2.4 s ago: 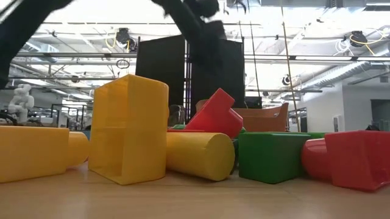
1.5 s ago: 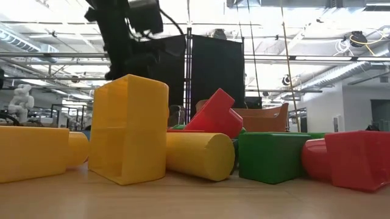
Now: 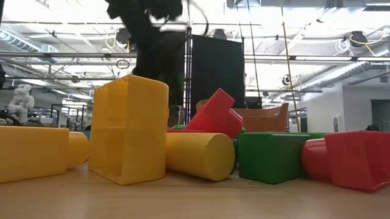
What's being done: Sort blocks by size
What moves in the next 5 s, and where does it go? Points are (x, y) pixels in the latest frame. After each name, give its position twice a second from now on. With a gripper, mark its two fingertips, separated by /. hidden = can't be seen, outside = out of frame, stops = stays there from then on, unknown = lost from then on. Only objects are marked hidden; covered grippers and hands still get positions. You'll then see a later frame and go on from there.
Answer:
green block: (175, 85) (208, 72) hidden hidden hidden hidden hidden hidden hidden hidden hidden
robot's left gripper: (173, 88)/(179, 85) (212, 73)/(218, 70) (218, 79)/(230, 78) (140, 60)/(150, 58) (56, 81)/(73, 86) (28, 123)/(43, 131) (38, 129)/(50, 137) (45, 134)/(53, 138) (58, 135)/(62, 135) (80, 132)/(85, 131) (108, 116)/(109, 116)

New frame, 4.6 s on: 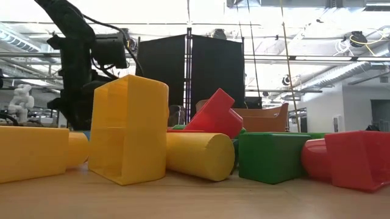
robot's left gripper: (85, 131)/(89, 130) (115, 109)/(116, 108) (113, 104)/(98, 103) (100, 119)/(75, 118) (95, 132)/(69, 134) (89, 141)/(69, 143) (96, 134)/(87, 135) (145, 88)/(144, 91) (140, 89)/(141, 93) (137, 92)/(137, 95) (134, 108)/(120, 105)

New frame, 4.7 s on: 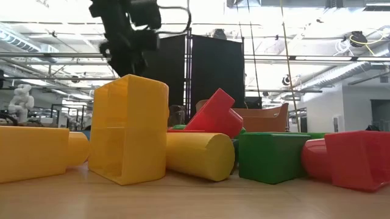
robot's left gripper: (143, 88)/(136, 85) (128, 120)/(112, 118) (124, 144)/(108, 144) (120, 144)/(116, 144) (132, 116)/(130, 116) (152, 79)/(152, 80) (146, 85)/(147, 86) (147, 84)/(150, 87) (169, 80)/(159, 80) (173, 116)/(161, 117) (168, 137)/(158, 139)

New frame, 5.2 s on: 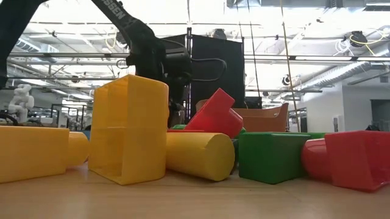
robot's left gripper: (168, 137)/(160, 139) (166, 136)/(164, 137) (176, 84)/(175, 85) (150, 82)/(151, 83) (144, 94)/(146, 96) (159, 80)/(161, 79) (222, 74)/(228, 71) (243, 112)/(250, 112) (248, 128)/(256, 131) (253, 138)/(260, 141) (258, 136)/(261, 137)

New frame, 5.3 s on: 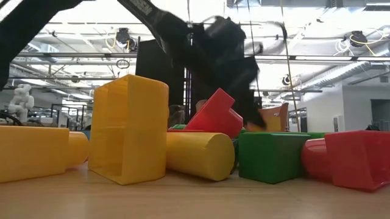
yellow block: (265, 126) (235, 84) hidden hidden hidden hidden hidden hidden hidden hidden hidden
robot's left gripper: (259, 120)/(263, 119) (231, 82)/(236, 81) (216, 95)/(225, 93) (224, 77)/(230, 75) (187, 102)/(198, 99) (186, 116)/(197, 115) (179, 131)/(190, 132) (186, 133)/(191, 133) (218, 94)/(223, 91) (206, 87)/(211, 86) (211, 90)/(220, 88)

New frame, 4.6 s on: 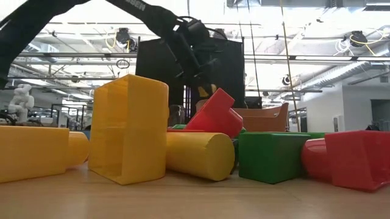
robot's left gripper: (205, 90)/(210, 89) (211, 88)/(220, 86) (216, 94)/(222, 91) (212, 102)/(231, 97) (209, 133)/(229, 133) (215, 144)/(228, 144) (218, 111)/(226, 109) (161, 68)/(166, 69) (140, 100)/(145, 103) (152, 85)/(157, 84) (176, 31)/(160, 15)

